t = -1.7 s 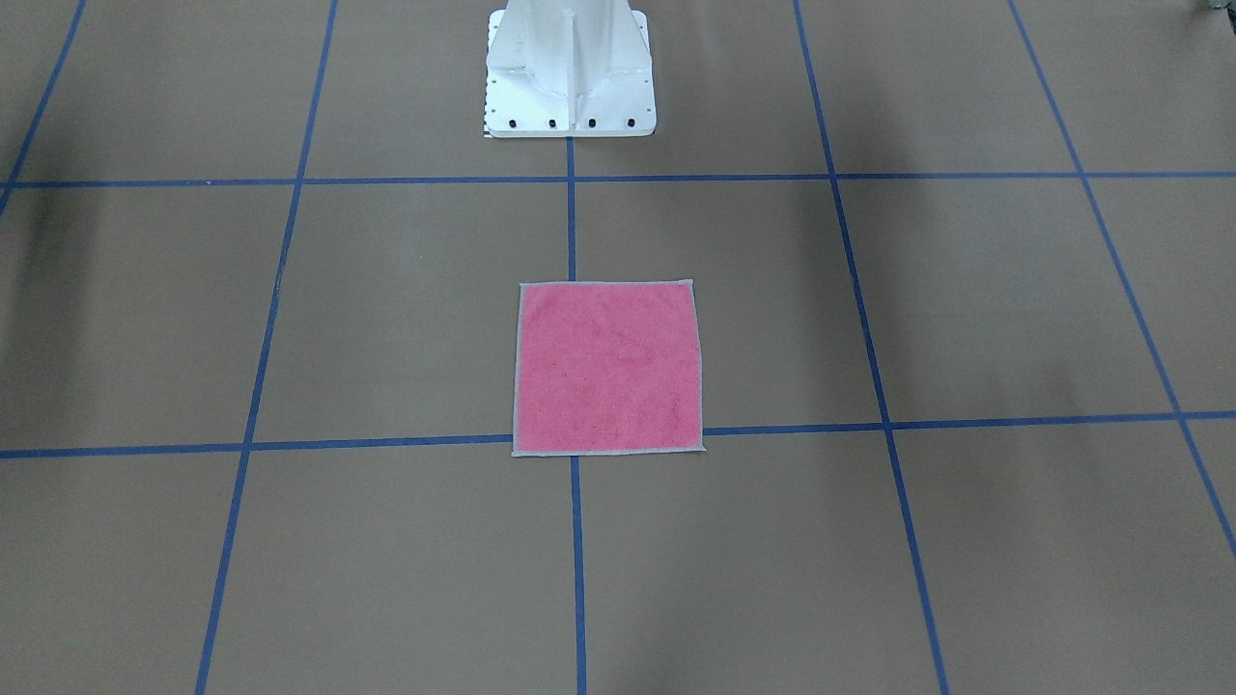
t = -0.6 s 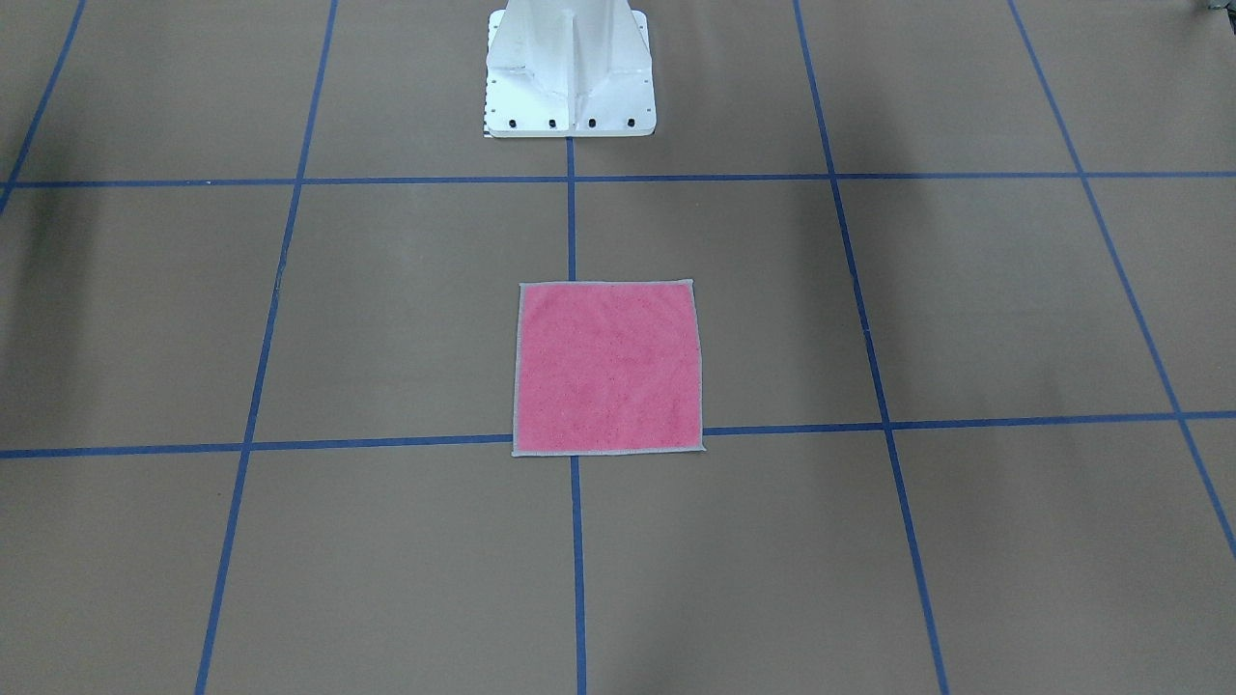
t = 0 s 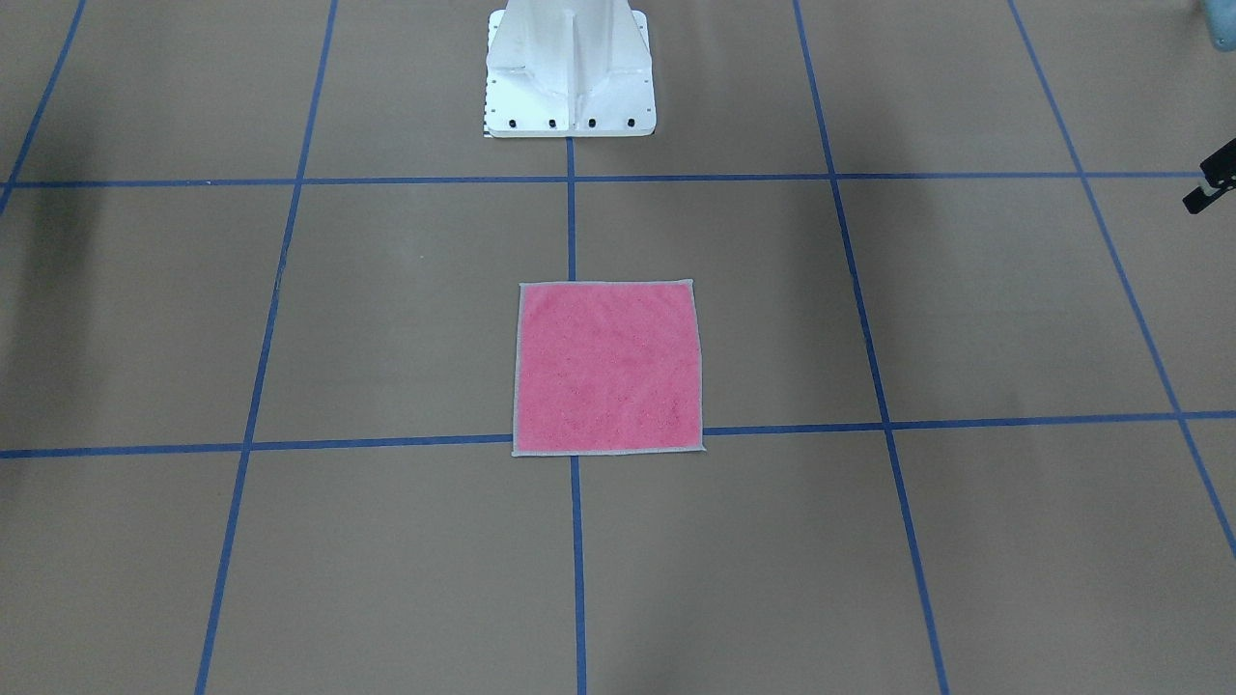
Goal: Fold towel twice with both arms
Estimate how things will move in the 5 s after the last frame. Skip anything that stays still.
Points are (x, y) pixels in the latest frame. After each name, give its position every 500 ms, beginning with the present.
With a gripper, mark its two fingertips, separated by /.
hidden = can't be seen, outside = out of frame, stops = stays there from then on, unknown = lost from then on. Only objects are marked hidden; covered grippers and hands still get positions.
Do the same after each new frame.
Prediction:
robot's left gripper: outside/(1191, 209) (1164, 240)/(1103, 238) (1037, 250)/(979, 254) (907, 264)/(849, 275) (893, 265)/(835, 278) stops
robot's right gripper: outside outside (120, 305)/(56, 307) (284, 317)/(229, 306) (453, 295)/(405, 276) (528, 276)/(488, 262) (540, 281)/(500, 271) (542, 285)/(508, 276) (543, 288)/(512, 281) stops

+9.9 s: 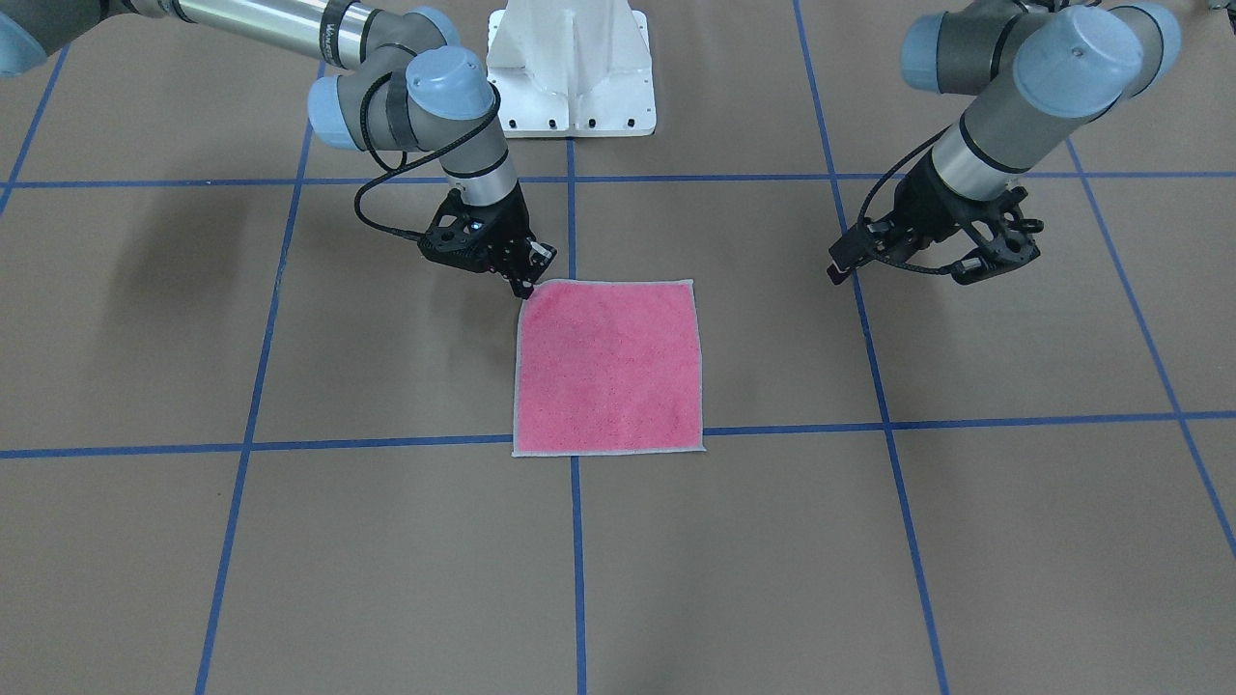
pink and grey towel: (608, 367) (608, 366) (608, 364) (598, 359) (586, 351) (570, 341) (554, 331) stops
robot's left gripper: (891, 264)/(834, 279) (891, 263)/(834, 279) (890, 262)/(833, 278) (880, 263)/(825, 281) (835, 269)/(781, 290) (751, 257)/(699, 280) (703, 236)/(655, 260) (678, 235)/(634, 257) (653, 242)/(616, 262) (650, 251)/(620, 268) (646, 252)/(621, 266)
robot's right gripper: (530, 295)/(524, 293) (529, 291)/(529, 291) (529, 283)/(529, 283) (517, 278)/(517, 278) (495, 268)/(495, 268) (476, 257)/(476, 257) (468, 247)/(468, 247) stops

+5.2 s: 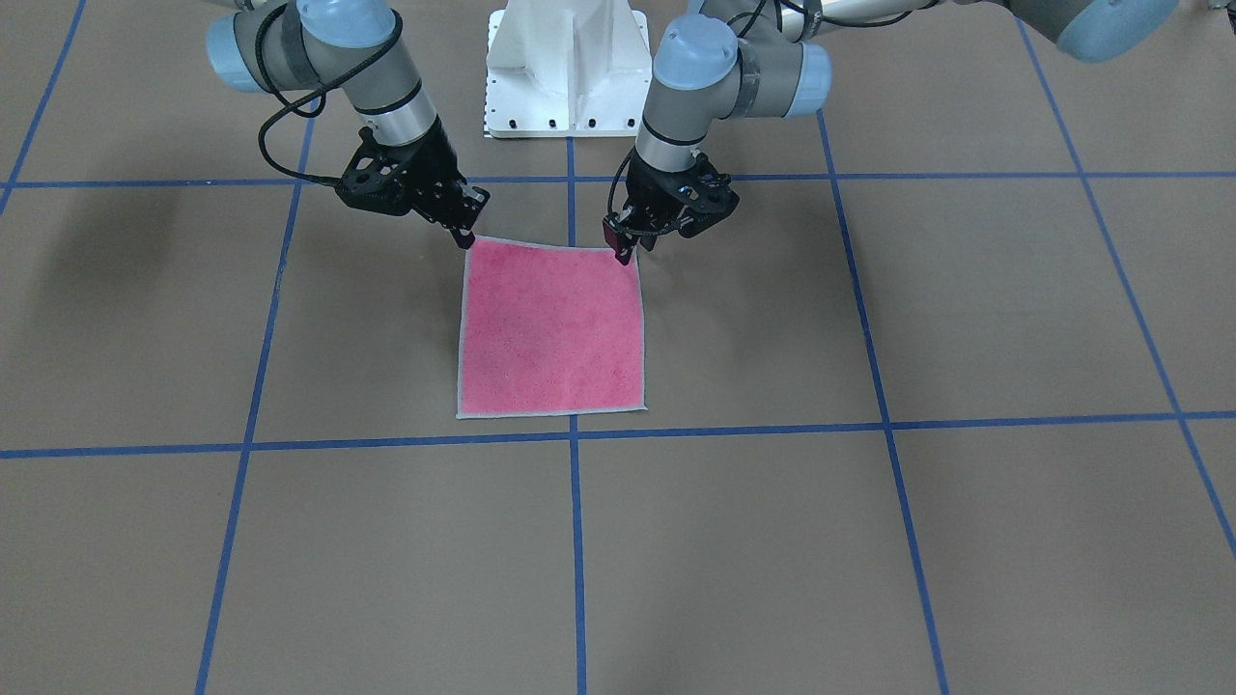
robot's left gripper: (644, 251)/(621, 264) (640, 250)/(621, 261) (637, 252)/(624, 259) (628, 253)/(628, 253) (620, 236)/(619, 236) (613, 221)/(613, 221) (625, 244)/(624, 244) (627, 289)/(627, 289) (625, 324)/(625, 324) (633, 338)/(633, 339) (631, 350)/(630, 350)
robot's right gripper: (470, 244)/(470, 244) (470, 244)/(470, 244) (469, 244)/(469, 244) (469, 244)/(469, 244) (470, 238)/(470, 238) (477, 215)/(477, 215) (479, 243)/(479, 243) (459, 281)/(459, 281) (456, 306)/(456, 306) (462, 328)/(462, 328) (461, 337)/(461, 337)

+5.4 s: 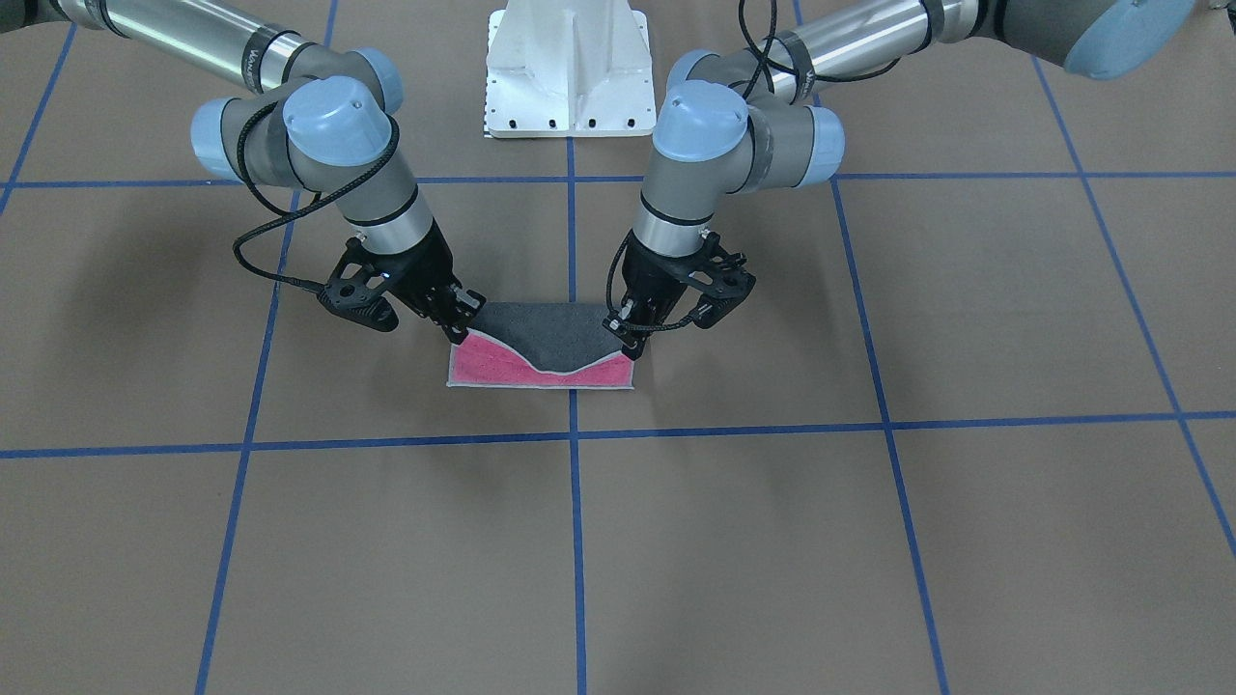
robot's left gripper: (630, 357)/(630, 358) (631, 366)/(631, 366) (637, 360)/(622, 371) (645, 339)/(601, 369) (647, 328)/(602, 358) stops
robot's right gripper: (461, 338)/(461, 338) (460, 340)/(460, 340) (464, 355)/(459, 353) (483, 361)/(436, 345) (463, 332)/(414, 307) (459, 331)/(430, 294) (468, 326)/(446, 293) (469, 329)/(452, 302) (469, 323)/(461, 308) (472, 310)/(471, 309) (493, 287)/(492, 286)

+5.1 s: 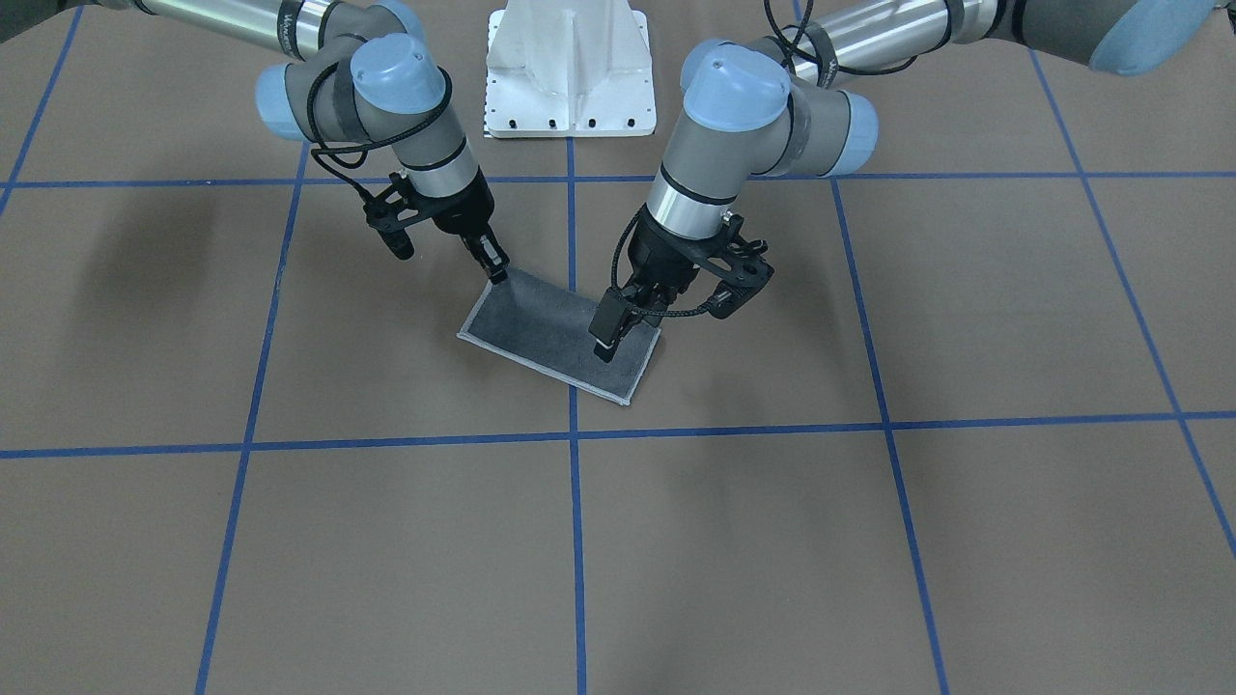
pink and grey towel: (560, 336) (573, 313) (585, 290) (595, 272) stops
robot's left gripper: (648, 327)/(603, 358) (645, 321)/(599, 351) (643, 317)/(597, 346) (644, 315)/(598, 344) (648, 314)/(603, 343) (663, 271)/(620, 292) (655, 223)/(612, 235) (628, 201)/(600, 210) (617, 200)/(592, 208) (608, 204)/(588, 210) (608, 205)/(591, 211)
robot's right gripper: (501, 279)/(500, 278) (546, 238)/(545, 237) (575, 210)/(574, 209) (590, 199)/(589, 198) (584, 216)/(563, 194) (519, 282)/(484, 246) (470, 333)/(432, 295) (459, 344)/(420, 307) stops

